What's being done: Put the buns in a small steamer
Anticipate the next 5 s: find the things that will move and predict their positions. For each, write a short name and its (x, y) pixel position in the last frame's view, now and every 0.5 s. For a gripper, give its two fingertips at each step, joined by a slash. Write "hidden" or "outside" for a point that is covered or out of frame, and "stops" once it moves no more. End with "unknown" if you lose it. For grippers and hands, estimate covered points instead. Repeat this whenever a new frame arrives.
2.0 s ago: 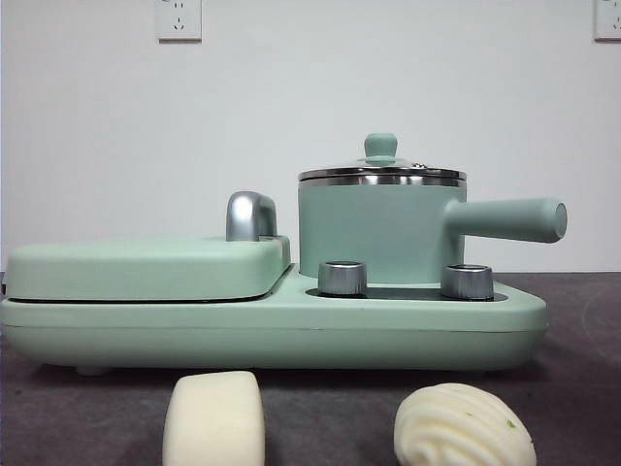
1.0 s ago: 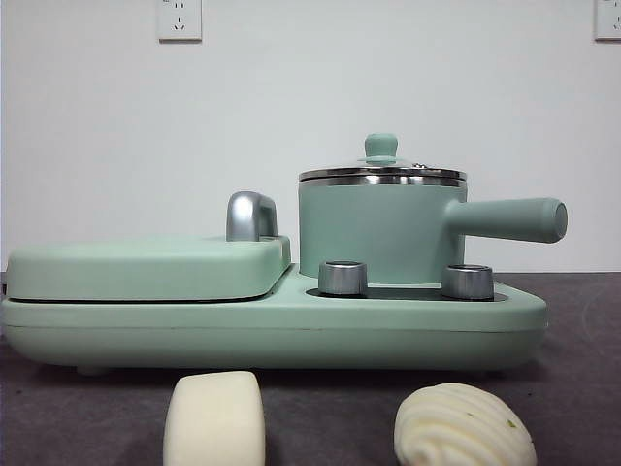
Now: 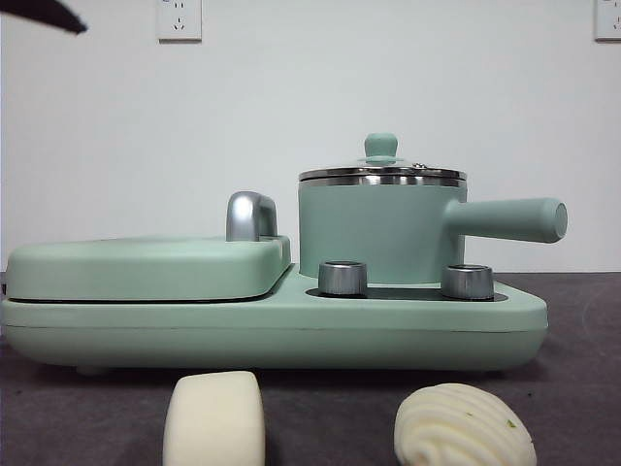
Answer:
glass lid with green knob: (382, 161) (382, 161) (382, 161) (382, 161) (382, 161) (382, 161) (382, 161) (382, 161) (362, 120) (255, 91) (189, 98)
left gripper: (84, 30)/(128, 0) (80, 56)/(127, 0) (125, 72)/(179, 8) (205, 90)/(268, 31) (286, 116)/(351, 76) (345, 151)/(404, 133) (363, 156)/(405, 146) (367, 156)/(396, 153) (346, 108)/(374, 103) (243, 78)/(269, 75) (176, 85)/(203, 83)
right gripper: outside outside outside outside outside outside outside outside outside (408, 0)/(479, 75) (131, 342)/(311, 347)

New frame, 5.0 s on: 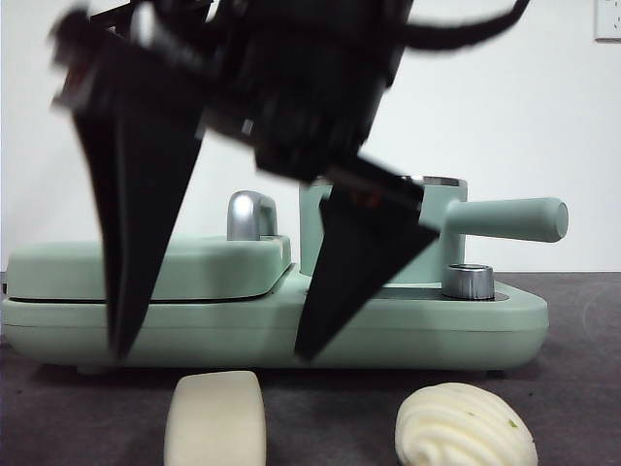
smooth rectangular white bun: (214, 423) (233, 415) (304, 102) hidden hidden hidden hidden hidden hidden hidden hidden
swirled bun with green flecks: (464, 429) (464, 429) (464, 429) (464, 429) (464, 429) (464, 429) (464, 429) (464, 429) (462, 430) (429, 225) (415, 91)
right gripper: (119, 356)/(304, 358) (199, 409)/(277, 388) (291, 84)/(330, 91) (348, 187)/(370, 190) (332, 194)/(390, 199) (315, 52)/(383, 85) (451, 74)/(530, 100) (416, 333)/(530, 324) (437, 434)/(517, 406) (417, 237)/(472, 219) (405, 115)/(439, 108)

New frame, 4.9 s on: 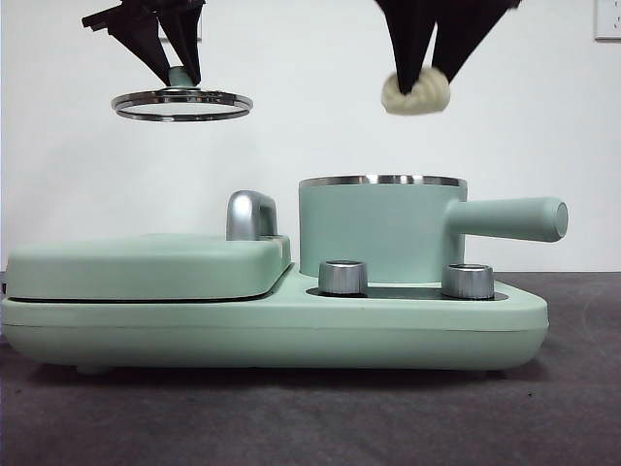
glass lid with green knob: (182, 98) (188, 97) (189, 97) (217, 93) (292, 80) (371, 124) (383, 156) (383, 160) stops
left gripper: (171, 85)/(198, 84) (177, 85)/(203, 83) (178, 85)/(204, 82) (204, 81)/(231, 78) (276, 64)/(305, 60) (352, 111)/(384, 105) (366, 149)/(397, 145) (367, 154)/(398, 151) (369, 155)/(399, 153) (313, 94)/(372, 70) (173, 9)/(238, 0)
right gripper: (405, 93)/(441, 85) (408, 197)/(432, 194) (388, 194)/(436, 194) outside outside outside outside outside outside outside outside

